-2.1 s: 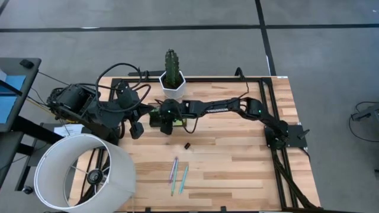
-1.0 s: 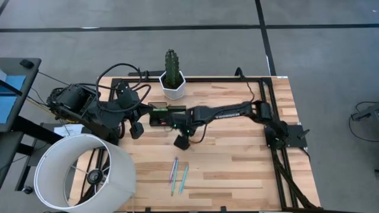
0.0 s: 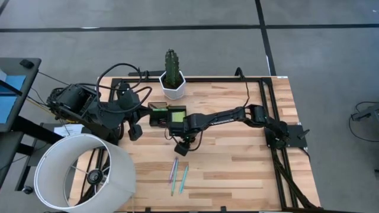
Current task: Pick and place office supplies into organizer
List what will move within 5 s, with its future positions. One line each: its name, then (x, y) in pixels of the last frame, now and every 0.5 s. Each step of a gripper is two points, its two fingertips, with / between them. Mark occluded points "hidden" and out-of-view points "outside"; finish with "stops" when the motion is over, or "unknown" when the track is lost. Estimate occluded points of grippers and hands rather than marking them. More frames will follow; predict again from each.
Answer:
robot's left gripper: (152, 111)/(152, 111) (152, 111)/(152, 111) (152, 111)/(152, 111) (152, 111)/(152, 111) (152, 111)/(152, 111) (152, 110)/(152, 110) (152, 110)/(152, 110) (152, 111)/(152, 111) (153, 112)/(153, 112) (166, 118)/(166, 118) (181, 131)/(183, 135)
robot's right gripper: (184, 148)/(188, 140) (187, 151)/(191, 144) (190, 152)/(193, 144) (192, 152)/(194, 146) (183, 145)/(184, 144) (159, 124)/(159, 123) (160, 120)/(160, 118) (160, 121)/(162, 116) (167, 139)/(168, 134) (188, 144)/(187, 139) (219, 116)/(218, 110)

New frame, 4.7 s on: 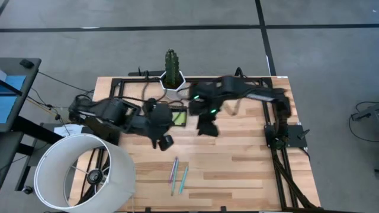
lamp with white shade: (85, 174) (85, 174) (85, 174) (85, 174) (86, 176) (88, 181) (88, 181) (86, 177) (83, 175) stops
robot's left gripper: (174, 123)/(174, 123) (181, 144)/(185, 150) (169, 177)/(173, 183) (166, 176)/(169, 182) (169, 163)/(173, 168) (172, 153)/(179, 155) (167, 157)/(173, 160) (173, 143)/(178, 146) (170, 156)/(176, 159) (170, 164)/(175, 167) (169, 168)/(174, 170)
robot's right gripper: (199, 134)/(198, 129) (230, 112)/(229, 106) (240, 111)/(238, 104) (239, 112)/(237, 106) (235, 113)/(233, 107) stops

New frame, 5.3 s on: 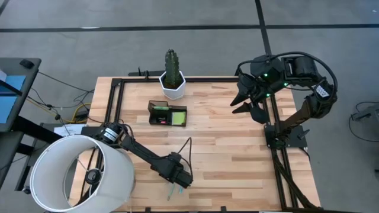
robot's left gripper: (169, 170)/(173, 173) (174, 162)/(174, 163) (166, 121)/(166, 121) (164, 104)/(164, 104) (155, 125)/(157, 126) (145, 139)/(150, 144) (140, 146)/(144, 151) (139, 147)/(143, 152) (140, 148)/(143, 152) (142, 145)/(145, 148) (140, 148)/(143, 152)

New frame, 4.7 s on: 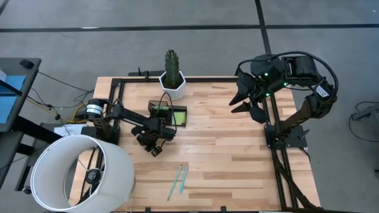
robot's left gripper: (143, 145)/(146, 148) (141, 149)/(143, 151) (142, 147)/(143, 148) (139, 144)/(142, 147) (139, 138)/(141, 141) (140, 138)/(142, 142) (143, 140)/(143, 140) (152, 136)/(152, 136) (155, 134)/(155, 134) (152, 106)/(152, 106) (169, 127)/(169, 127)

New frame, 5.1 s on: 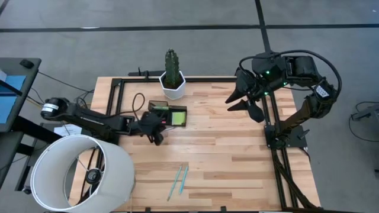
pink pen: (162, 130) (162, 131) (163, 129) (162, 130) (163, 129) (165, 129) (168, 128) (162, 115) (155, 96) hidden hidden
robot's left gripper: (166, 127)/(166, 128) (155, 129)/(157, 133) (154, 129)/(155, 133) (155, 130)/(156, 134) (160, 130)/(161, 134) (164, 131)/(164, 131) (169, 129)/(169, 130) (169, 117)/(170, 118) (147, 97)/(148, 98) (154, 104)/(155, 105) (157, 106)/(157, 110)
robot's right gripper: (228, 110)/(226, 103) (227, 109)/(225, 103) (227, 109)/(225, 103) (222, 111)/(220, 104) (216, 122)/(214, 116) (217, 123)/(216, 117) (218, 123)/(216, 117) (219, 123)/(217, 118) (220, 124)/(218, 118) (221, 126)/(218, 121) (224, 136)/(221, 131)

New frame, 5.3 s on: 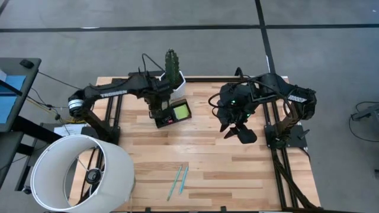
robot's left gripper: (156, 101)/(157, 106) (167, 96)/(169, 100) (192, 110)/(194, 114) (173, 106)/(177, 109) (149, 93)/(153, 96) (142, 93)/(145, 95) (142, 93)/(146, 95) (145, 96)/(149, 99) stops
robot's right gripper: (225, 138)/(221, 132) (230, 137)/(226, 132) (250, 122)/(245, 116) (243, 157)/(238, 154) (216, 151)/(212, 149) (207, 159)/(199, 155) (194, 175)/(187, 171) (188, 179)/(182, 175) (186, 177)/(181, 175) (188, 178)/(186, 177) (186, 178)/(185, 178)

